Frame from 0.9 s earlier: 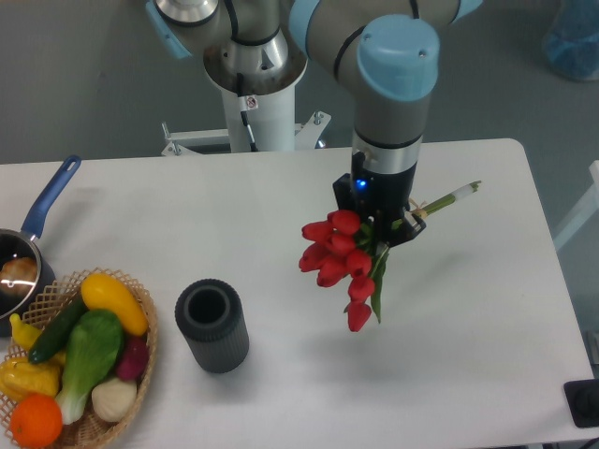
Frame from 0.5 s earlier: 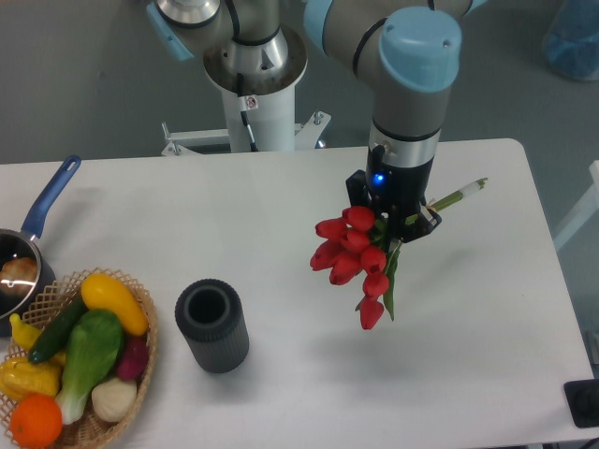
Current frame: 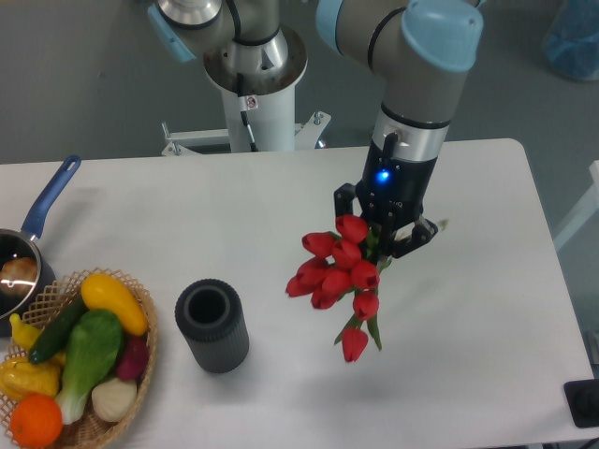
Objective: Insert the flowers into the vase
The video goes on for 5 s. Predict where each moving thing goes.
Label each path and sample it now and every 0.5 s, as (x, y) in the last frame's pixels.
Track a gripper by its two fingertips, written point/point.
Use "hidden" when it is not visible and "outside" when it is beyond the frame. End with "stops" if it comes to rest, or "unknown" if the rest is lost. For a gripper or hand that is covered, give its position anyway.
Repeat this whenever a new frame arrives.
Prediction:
red tulip bouquet: (353, 270) (283, 292) (229, 280) (219, 254) (196, 239) (180, 246) (179, 265) (175, 283) (170, 295) (179, 300) (190, 305)
gripper: (366, 267)/(364, 265) (294, 291)/(293, 290) (236, 287)/(230, 282) (245, 266)/(239, 260) (205, 249)/(199, 243) (191, 257)/(186, 251) (200, 278)/(195, 272) (190, 289)/(185, 283) (189, 314)/(176, 298) (225, 325)/(185, 276) (272, 324)/(227, 281)

